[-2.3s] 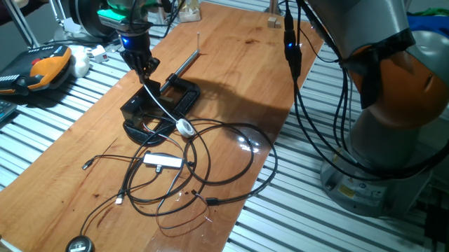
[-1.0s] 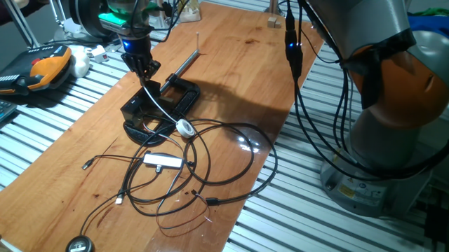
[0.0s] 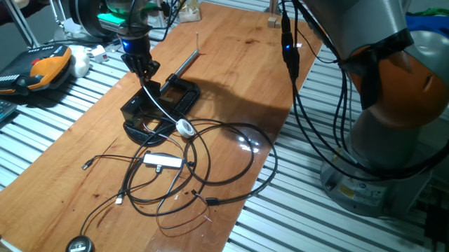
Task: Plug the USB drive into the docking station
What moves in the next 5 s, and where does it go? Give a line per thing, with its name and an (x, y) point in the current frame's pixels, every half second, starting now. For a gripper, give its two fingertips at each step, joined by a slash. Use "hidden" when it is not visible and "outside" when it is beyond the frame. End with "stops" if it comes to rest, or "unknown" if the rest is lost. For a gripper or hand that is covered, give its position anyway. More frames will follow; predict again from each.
gripper: (144, 85)/(146, 86) (145, 86)/(146, 86) (145, 86)/(147, 87) (144, 85)/(147, 87) (139, 79)/(151, 84) (138, 70)/(151, 74) (141, 68)/(144, 69) (137, 70)/(137, 70) (135, 71)/(135, 71) (141, 67)/(141, 67) (145, 67)/(145, 67)

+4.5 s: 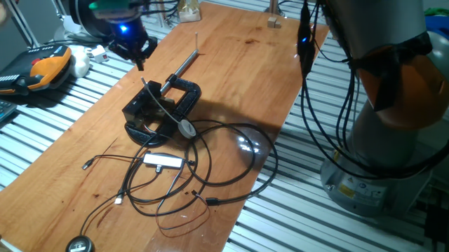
gripper: (141, 67)/(141, 67) (145, 67)/(145, 67) (147, 67)/(147, 67) (148, 67)/(148, 67) (148, 68)/(148, 68) (149, 68)/(149, 68) (149, 68)/(149, 68) (149, 68)/(149, 68) stops

